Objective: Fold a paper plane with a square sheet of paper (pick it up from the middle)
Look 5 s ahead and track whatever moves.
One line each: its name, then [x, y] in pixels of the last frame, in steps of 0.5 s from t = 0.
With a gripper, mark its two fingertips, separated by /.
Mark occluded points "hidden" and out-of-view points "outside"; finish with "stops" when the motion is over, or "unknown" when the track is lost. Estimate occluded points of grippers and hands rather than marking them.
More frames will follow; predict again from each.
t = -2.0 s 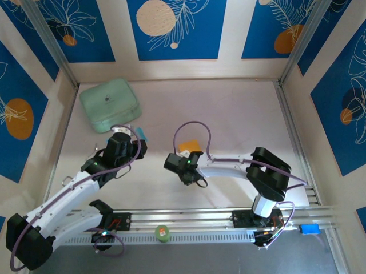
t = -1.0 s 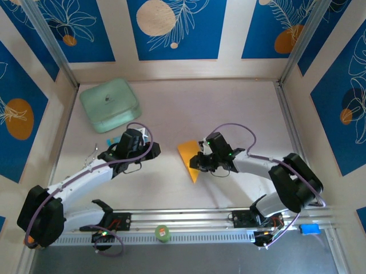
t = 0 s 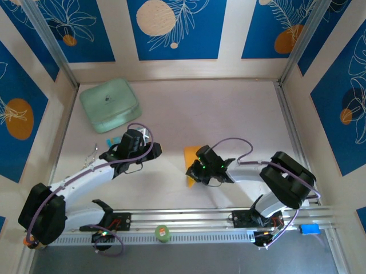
robot's left gripper: [156, 150]/[160, 149] [159, 151]/[163, 150] [182, 156]/[182, 156] [198, 158]/[198, 158] [194, 166]/[194, 166] [194, 168]/[195, 168] [194, 168]/[194, 168] [193, 168]/[194, 168] [193, 168]/[193, 168] [192, 165]/[193, 165] [189, 165]/[190, 165]
robot's right gripper: [188, 174]/[190, 175] [192, 170]/[194, 171] [207, 169]/[209, 170] [209, 168]/[211, 170] [208, 168]/[213, 172] [205, 168]/[210, 173] [205, 166]/[211, 171] [202, 164]/[207, 169] [202, 166]/[205, 168] stops

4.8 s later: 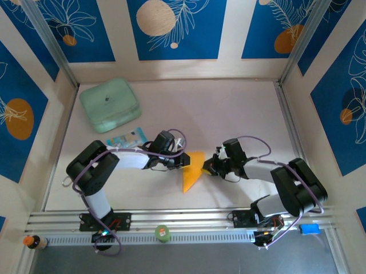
robot's left gripper: [190, 164]/[191, 164] [189, 168]/[189, 168] [190, 168]/[190, 168] [190, 168]/[190, 168] [186, 160]/[190, 160] [188, 174]/[196, 181] [187, 174]/[193, 180] [188, 175]/[191, 178] stops
robot's right gripper: [202, 168]/[202, 168] [204, 168]/[205, 169] [203, 161]/[205, 163] [201, 162]/[203, 164] [203, 162]/[203, 162] stops

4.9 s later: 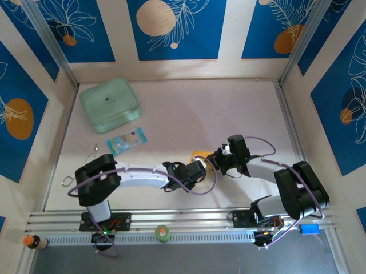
robot's right gripper: [204, 162]/[204, 162] [204, 163]/[204, 163] [204, 163]/[204, 163] [210, 160]/[214, 165] [214, 166]/[217, 171] [212, 165]/[215, 170] [211, 165]/[215, 170] [208, 166]/[212, 171] [203, 161]/[207, 167] [203, 164]/[204, 166] [203, 164]/[203, 164]

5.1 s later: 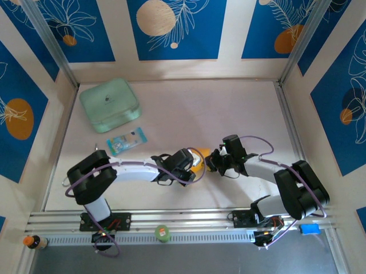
robot's right gripper: [203, 164]/[203, 164] [203, 164]/[203, 164] [203, 164]/[203, 164] [203, 164]/[203, 164] [203, 165]/[203, 165] [202, 165]/[204, 166] [207, 160]/[211, 165] [206, 161]/[210, 164] [205, 162]/[207, 163] [200, 165]/[201, 166] [198, 162]/[198, 162]

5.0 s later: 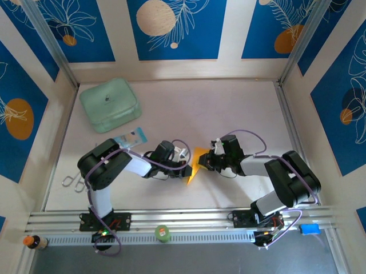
orange folded paper: [197, 162] [197, 161] [196, 161] [196, 161] [195, 160] [194, 160] [192, 159] stops
robot's left gripper: [193, 174]/[193, 174] [192, 173]/[193, 173] [192, 173]/[193, 173] [191, 173]/[192, 173] [191, 172]/[191, 172] [191, 172]/[191, 172] [188, 173]/[189, 172] [187, 175]/[187, 175] [185, 176]/[186, 176] [184, 178]/[184, 178] [182, 180]/[182, 179]
robot's right gripper: [198, 162]/[198, 163] [197, 160]/[198, 160] [196, 160]/[197, 160] [196, 159]/[197, 159] [194, 156]/[194, 157] [194, 159]/[195, 159] [192, 158]/[192, 159] stops

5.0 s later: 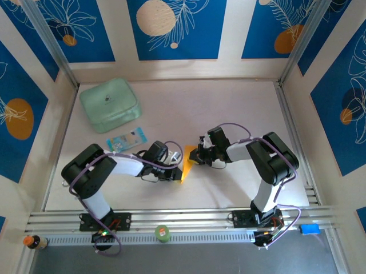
robot's left gripper: [182, 180]/[182, 179] [181, 180]/[182, 180] [180, 181]/[181, 181] [179, 182]/[180, 182] [178, 183]/[178, 183] [171, 187]/[171, 187] [187, 170]/[188, 170] [191, 172]/[191, 172] [184, 177]/[185, 177] [174, 185]/[174, 185] [187, 168]/[188, 168]

